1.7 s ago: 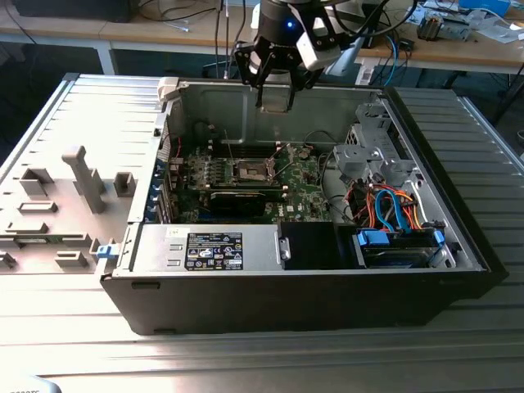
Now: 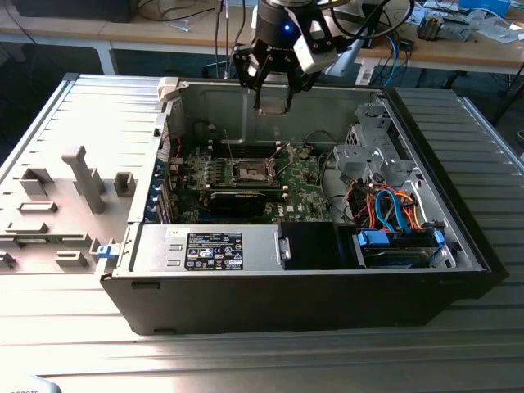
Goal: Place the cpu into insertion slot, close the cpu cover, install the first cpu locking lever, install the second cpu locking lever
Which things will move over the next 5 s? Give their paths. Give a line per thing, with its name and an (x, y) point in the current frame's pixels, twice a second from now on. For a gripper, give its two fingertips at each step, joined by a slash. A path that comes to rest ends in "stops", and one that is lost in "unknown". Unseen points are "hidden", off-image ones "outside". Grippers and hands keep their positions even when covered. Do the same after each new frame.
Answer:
silver CPU chip: (272, 107) (271, 107) (270, 108) (269, 109) (268, 109) (267, 110) (266, 111) (265, 112) stops
gripper: (284, 109)/(258, 107) (283, 109)/(258, 108) (282, 110)/(256, 108) (281, 110)/(255, 109) (280, 111)/(254, 109) (279, 112)/(254, 110) (278, 112)/(253, 111) (277, 113)/(252, 111) stops

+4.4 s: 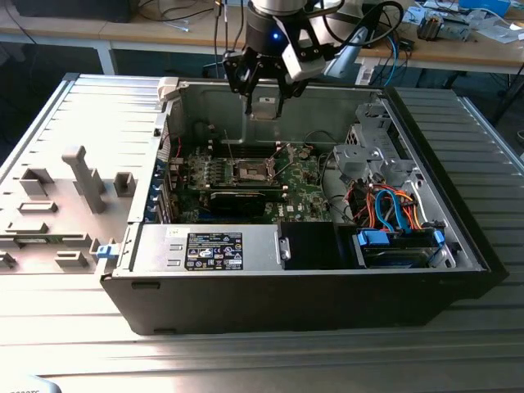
silver CPU chip: (264, 112) (262, 113) (262, 114) (261, 115) (260, 115) (259, 116) (258, 117) (257, 118) stops
gripper: (276, 114)/(250, 112) (275, 114)/(249, 113) (274, 115)/(248, 113) (273, 115)/(247, 114) (272, 116)/(246, 115) (271, 117)/(246, 116) (270, 118)/(245, 116) (269, 119)/(244, 117) stops

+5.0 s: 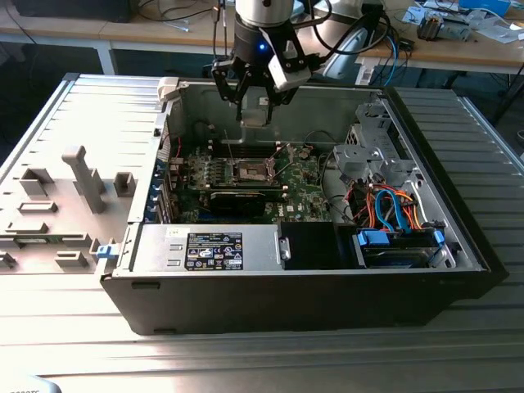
silver CPU chip: (254, 120) (252, 121) (251, 122) (250, 122) (249, 123) (248, 124) (248, 127) (248, 129) (250, 131) stops
gripper: (266, 121)/(241, 119) (264, 121)/(239, 120) (263, 122)/(238, 121) (262, 123)/(237, 121) (261, 123)/(236, 122) (260, 124)/(235, 123) (260, 127)/(235, 126) (260, 129)/(235, 128) (262, 132)/(237, 130) stops

